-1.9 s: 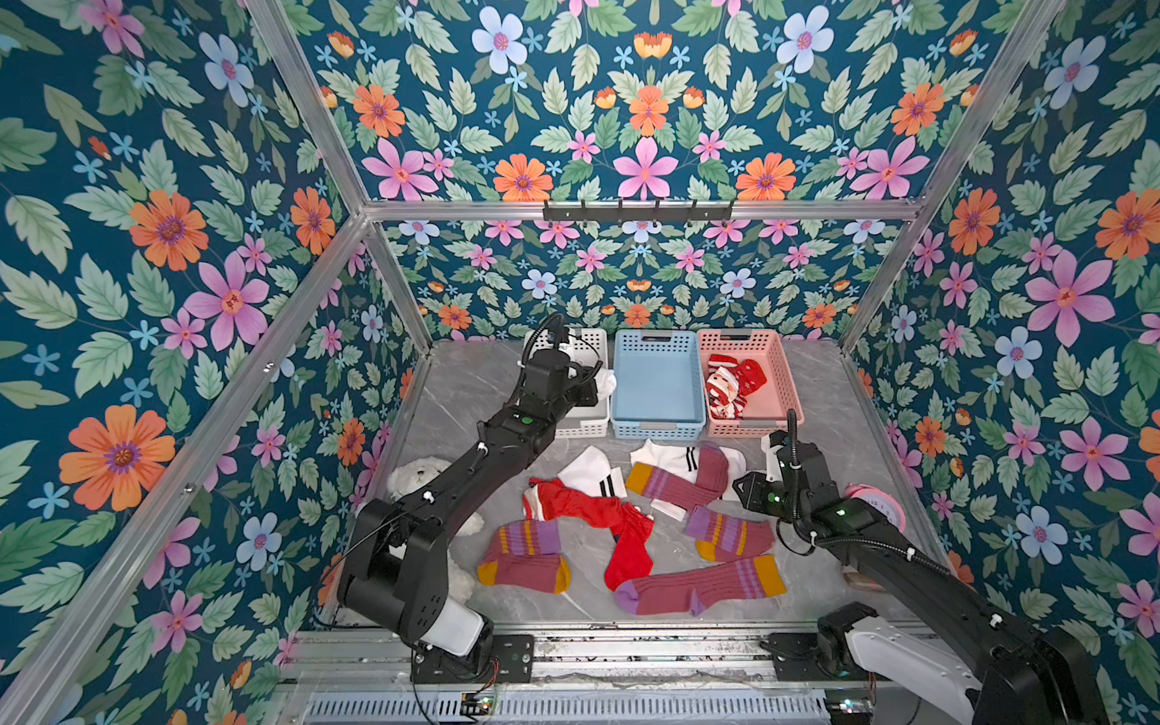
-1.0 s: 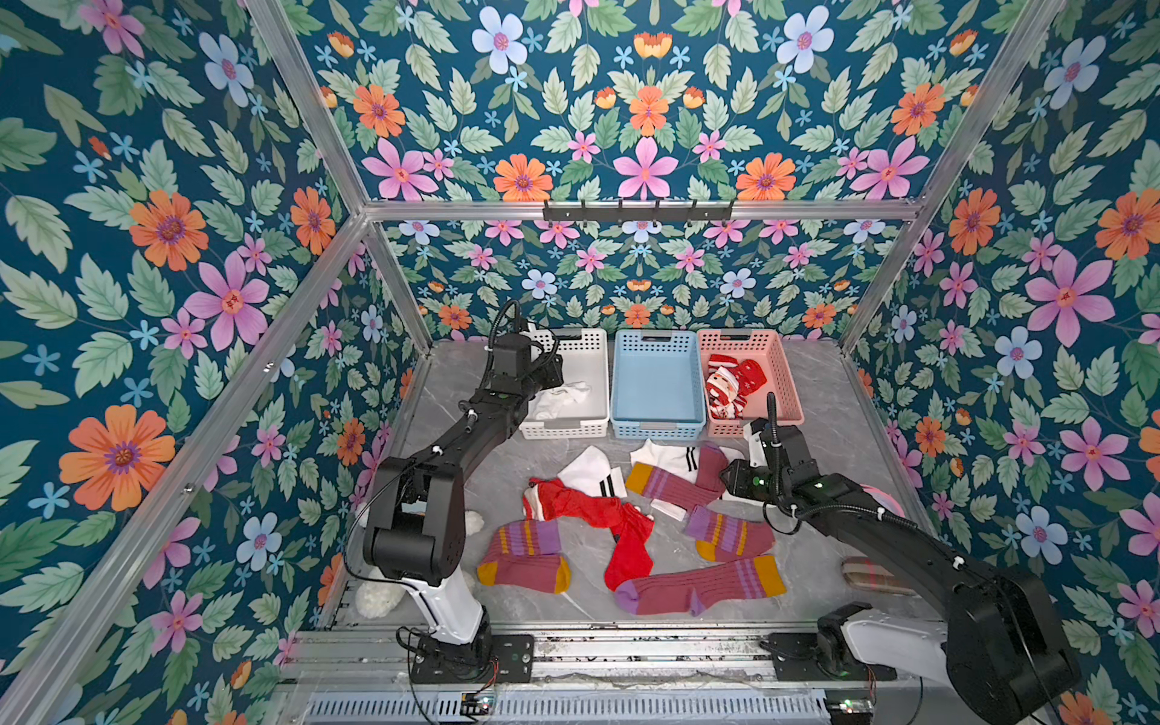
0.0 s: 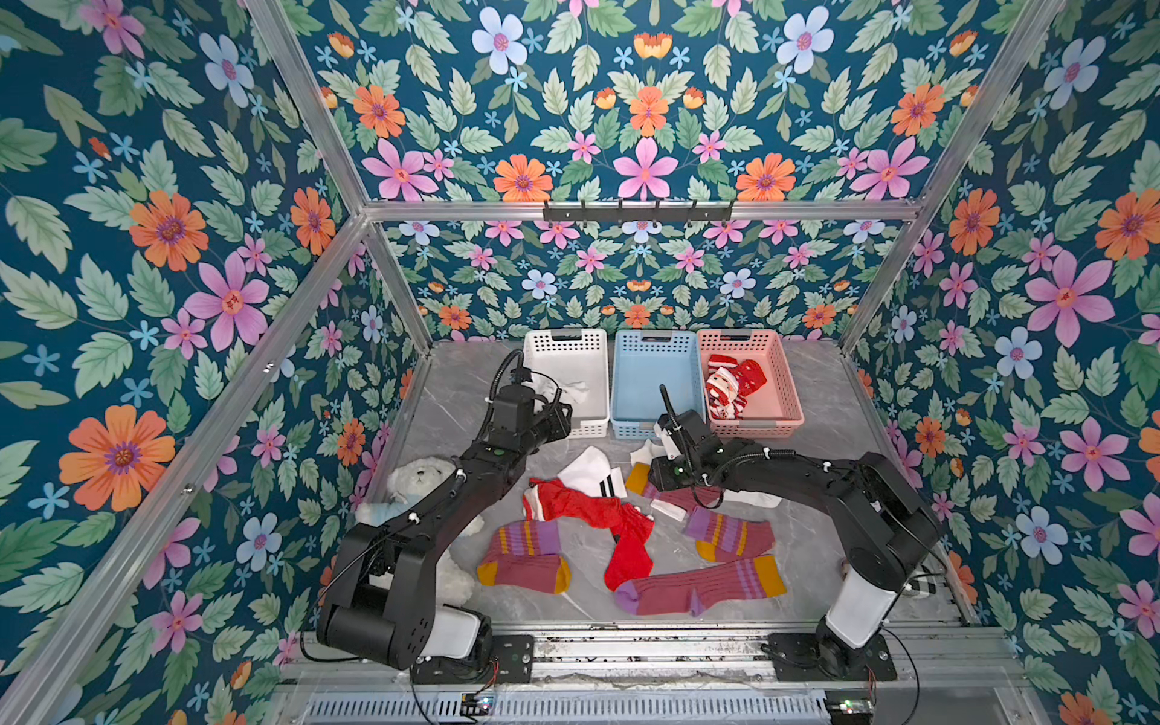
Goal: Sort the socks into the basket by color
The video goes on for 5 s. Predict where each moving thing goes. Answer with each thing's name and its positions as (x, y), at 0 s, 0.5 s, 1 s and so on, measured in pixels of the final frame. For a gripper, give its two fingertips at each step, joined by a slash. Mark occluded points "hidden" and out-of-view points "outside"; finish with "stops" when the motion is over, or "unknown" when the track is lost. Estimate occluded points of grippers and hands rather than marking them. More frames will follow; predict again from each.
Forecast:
purple sock with mustard cuff: (680, 480) (680, 480) (680, 480) (659, 433) (647, 393) (647, 362) (647, 383) (647, 397) stops
left gripper: (565, 402)/(569, 431) (571, 404)/(574, 433) (576, 406)/(578, 435) (578, 408)/(580, 437) (581, 414)/(582, 444) (584, 422)/(584, 453) (587, 423)/(587, 454) (617, 440)/(613, 472) (650, 468)/(640, 501) (671, 497)/(654, 529) (665, 526)/(647, 560)
right gripper: (651, 468)/(660, 491) (652, 471)/(659, 488) (652, 475)/(658, 484) (653, 415)/(657, 423) (647, 364)/(651, 371) (640, 328)/(643, 335) (645, 338)/(652, 355) (665, 367)/(674, 393) (696, 393)/(704, 418) (725, 408)/(732, 433) (723, 413)/(731, 438)

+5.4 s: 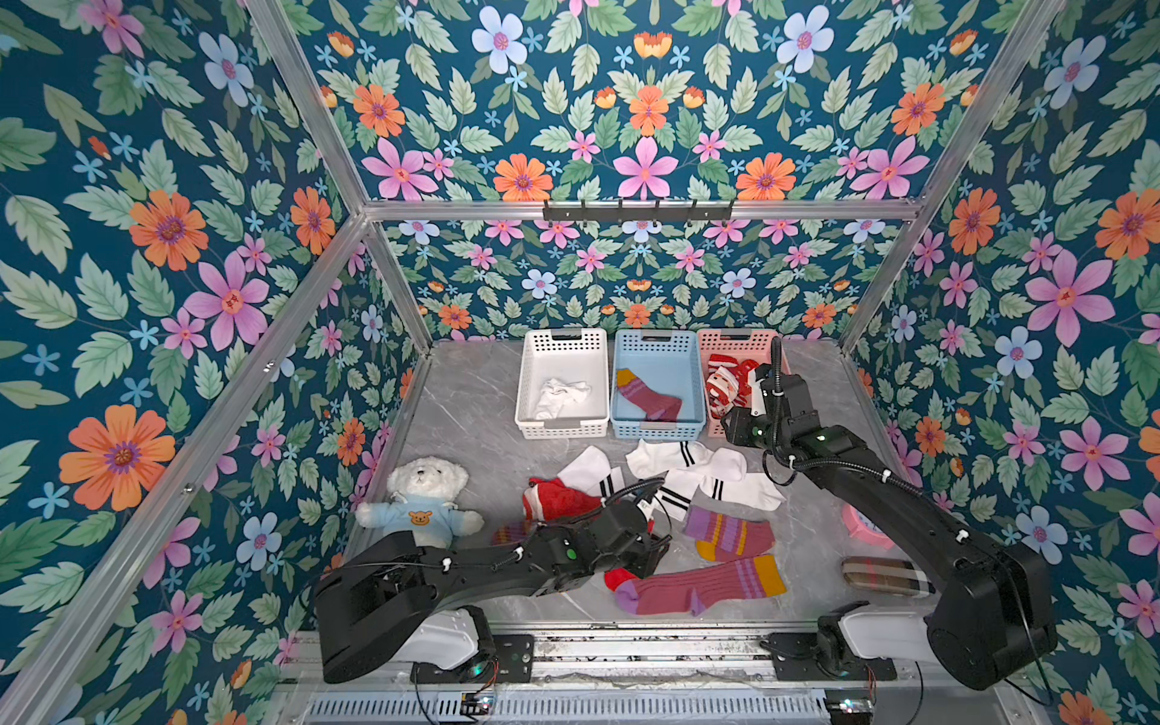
long purple striped sock: (700, 585) (700, 585) (700, 585) (700, 585) (698, 575) (676, 530) (660, 426) (654, 374) (646, 367) (643, 381) (643, 384)
left gripper: (671, 538)/(651, 573) (698, 562)/(680, 596) (707, 582)/(685, 614) (704, 593)/(689, 619) (694, 584)/(685, 596) (677, 516)/(672, 525) (670, 430)/(667, 438) (668, 362)/(664, 370) (662, 343)/(659, 354) (649, 357)/(643, 386) (649, 363)/(642, 394)
right gripper: (721, 417)/(730, 442) (725, 417)/(732, 442) (729, 426)/(738, 453) (735, 437)/(744, 464) (738, 437)/(747, 464) (743, 437)/(750, 464) (740, 438)/(748, 465) stops

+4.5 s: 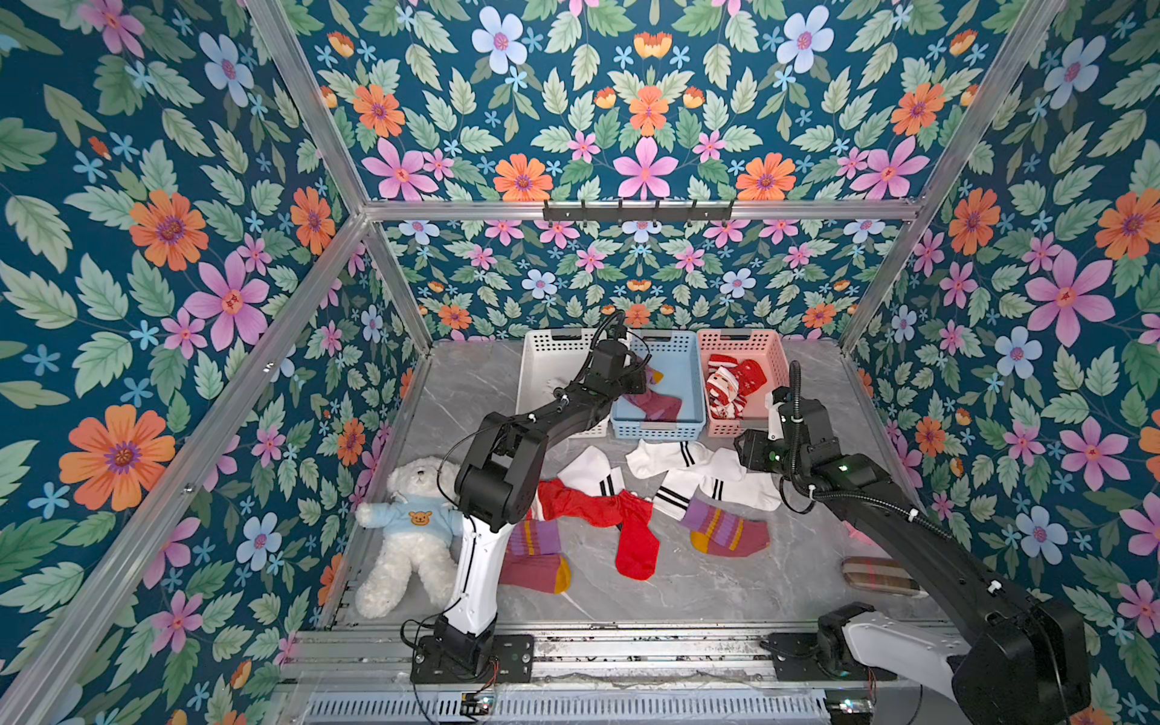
purple sock with yellow stripes: (725, 531) (725, 531) (725, 531) (725, 531) (725, 531) (725, 531) (721, 527) (719, 482) (691, 417) (664, 376) (659, 371)
left gripper: (649, 357)/(643, 386) (649, 363)/(642, 394) (643, 370)/(636, 401) (624, 388)/(618, 419) (613, 406)/(607, 437) (613, 406)/(607, 437) (611, 408)/(605, 439) (608, 410)/(603, 441) (605, 416)/(600, 448) (600, 423)/(595, 457) (598, 426)/(593, 460)
right gripper: (734, 439)/(743, 466) (733, 439)/(742, 466) (728, 450)/(737, 476) (717, 473)/(726, 498) (700, 500)/(709, 526) (700, 518)/(709, 546) (705, 531)/(710, 542) (717, 492)/(721, 502) (697, 423)/(701, 432) (671, 373)/(674, 382) (661, 360)/(666, 374)

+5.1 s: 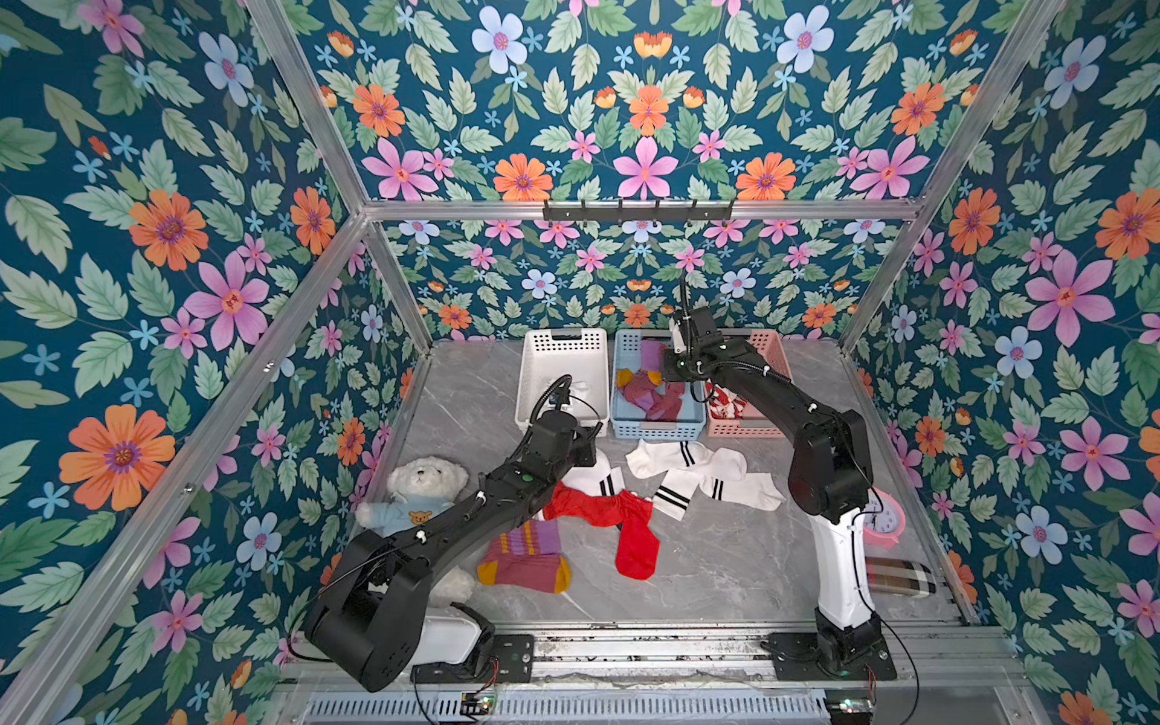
left gripper: (598, 426)/(593, 460) (613, 430)/(604, 464) (669, 460)/(652, 495) (696, 478)/(680, 511) (696, 493)/(681, 526) (694, 504)/(683, 527) (691, 507)/(682, 525) (693, 504)/(684, 523) (700, 497)/(689, 520) (701, 498)/(692, 515) (691, 506)/(683, 516)
right gripper: (660, 359)/(665, 375) (663, 357)/(672, 382) (700, 388)/(709, 415) (741, 417)/(750, 444) (745, 422)/(754, 449) stops

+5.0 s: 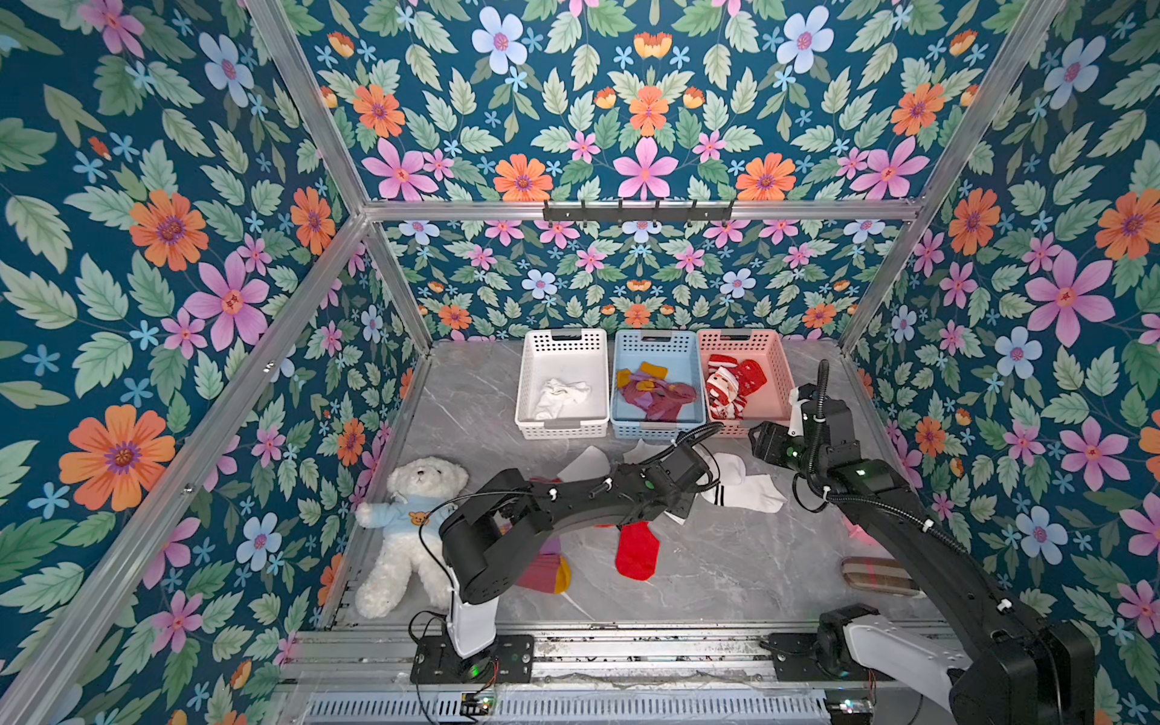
white sock with black stripes: (701, 482) (683, 463) (642, 413) (597, 375) (575, 374) (567, 381) (575, 390) stops
left gripper: (691, 506)/(683, 517) (684, 468)/(678, 476) (659, 406)/(654, 413) (618, 353)/(614, 360) (592, 335)/(586, 354) (579, 332)/(572, 364) (579, 337)/(572, 371) (588, 361)/(582, 394) (592, 391)/(585, 424) (591, 403)/(583, 437) (589, 404)/(582, 439)
right gripper: (749, 430)/(756, 457) (749, 431)/(756, 458) (748, 432)/(755, 459) (747, 435)/(754, 462) (747, 440)/(754, 466) (746, 443)/(753, 468) (744, 446)/(752, 471) (733, 459)/(743, 485) (685, 478)/(696, 503) (636, 485)/(646, 508) (633, 497)/(640, 511)

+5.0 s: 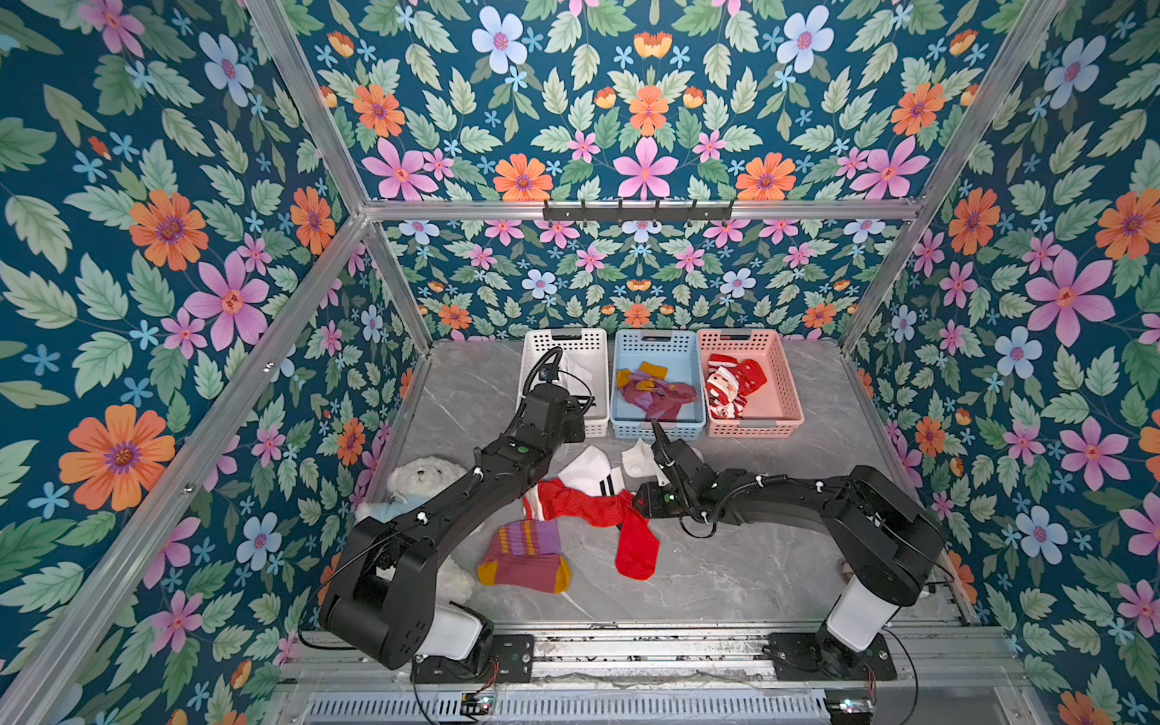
plain red sock: (636, 536) (642, 527) (669, 469) (743, 404) (767, 377) (767, 372) (774, 376) (757, 382) stops
right gripper: (633, 497)/(640, 511) (638, 486)/(643, 495) (685, 433)/(689, 440) (759, 375)/(763, 382) (790, 341)/(792, 348) (780, 338)/(782, 345) (766, 331)/(769, 352) (728, 333)/(733, 357) (718, 340)/(724, 365) (720, 360)/(728, 384) (723, 370)/(730, 393)

